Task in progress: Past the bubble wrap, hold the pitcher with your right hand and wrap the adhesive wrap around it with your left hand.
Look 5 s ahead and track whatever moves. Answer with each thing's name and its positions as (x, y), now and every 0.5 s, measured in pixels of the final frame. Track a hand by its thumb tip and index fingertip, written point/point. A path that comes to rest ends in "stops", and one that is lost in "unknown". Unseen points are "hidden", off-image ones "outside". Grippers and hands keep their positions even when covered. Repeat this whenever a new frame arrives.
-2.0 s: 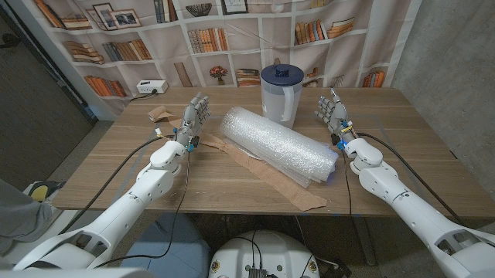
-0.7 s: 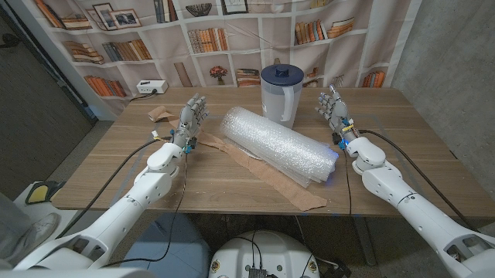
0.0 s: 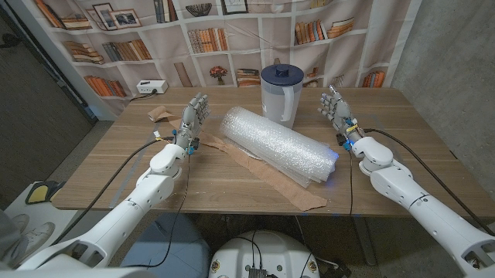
right robot hand: (330, 86)/(323, 94) (330, 86)/(323, 93) (330, 87)/(325, 93) (329, 89)/(327, 93) (327, 90)/(328, 94) (326, 90)/(329, 93) (325, 91)/(329, 93) (324, 93)/(330, 93) (321, 95)/(330, 94) (316, 97)/(327, 95) (314, 98)/(327, 94)

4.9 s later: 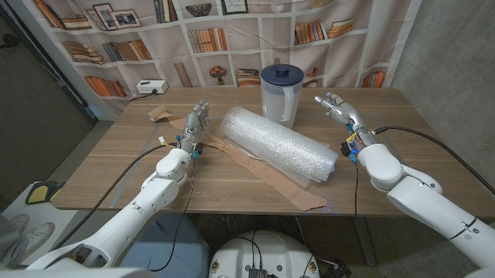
right robot hand: (315, 97)/(327, 93) (313, 99)/(327, 95) (310, 101)/(326, 95) (309, 102)/(327, 96) (307, 103)/(326, 97) (305, 105)/(322, 99) (303, 106)/(319, 100) (302, 107)/(316, 102) (301, 107)/(313, 103) (299, 107)/(311, 103) (298, 107)/(308, 102)

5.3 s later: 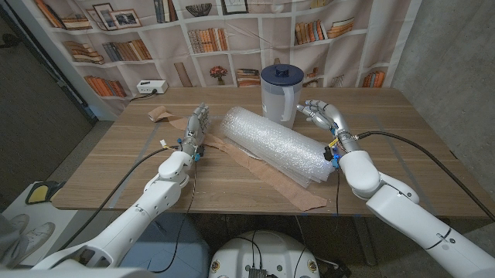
right robot hand: (297, 107)/(306, 102) (295, 107)/(304, 102) (294, 106)/(301, 101) (291, 105)/(299, 101) (289, 104)/(297, 100) (287, 104)/(295, 101) (285, 104)/(294, 101) (283, 104)/(291, 101) stops

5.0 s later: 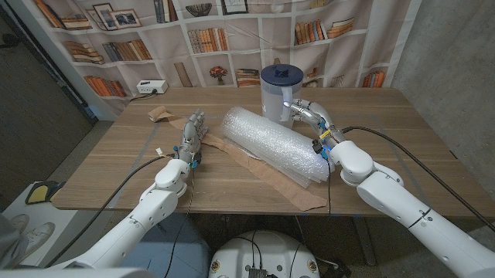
right robot hand: (284, 103)/(289, 102) (284, 104)/(289, 102) (284, 104)/(288, 103) (284, 104)/(287, 103) (283, 105)/(285, 103) (282, 105)/(284, 103) (282, 107)/(284, 104) (281, 108)/(283, 105) stops

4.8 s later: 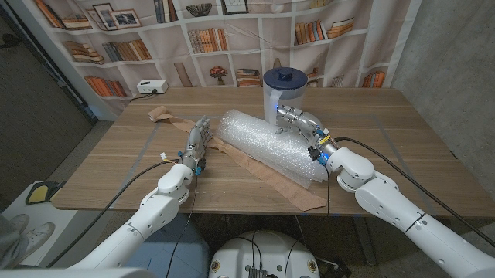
right robot hand: (277, 109)/(280, 106) (277, 110)/(279, 106) (276, 111)/(279, 106) (275, 112)/(278, 106) (273, 112)/(278, 105) (271, 111)/(278, 105) (268, 110)/(277, 105) (266, 109)/(276, 104) (263, 109)/(272, 104) (264, 108)/(271, 104) (267, 108)/(269, 103)

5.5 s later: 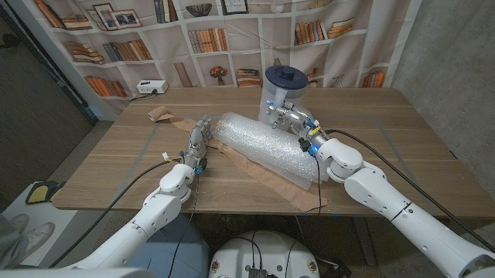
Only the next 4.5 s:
clear pitcher with blue lid: (282, 98) (285, 93) (287, 86) (288, 80) (288, 76) (287, 74) stops
left robot hand: (206, 116)/(211, 118) (206, 116)/(212, 118) (207, 116)/(212, 118) (206, 114)/(212, 116) (203, 110)/(209, 113) (195, 107)/(200, 110) (186, 106)/(191, 108) (178, 106)/(182, 109) (169, 102)/(172, 105) (161, 96)/(162, 100)
right robot hand: (269, 107)/(268, 102) (276, 100)/(275, 93) (283, 91)/(281, 84) (288, 85)/(285, 78) (291, 79)/(289, 73) (294, 75)/(292, 68) (295, 73)/(293, 65) stops

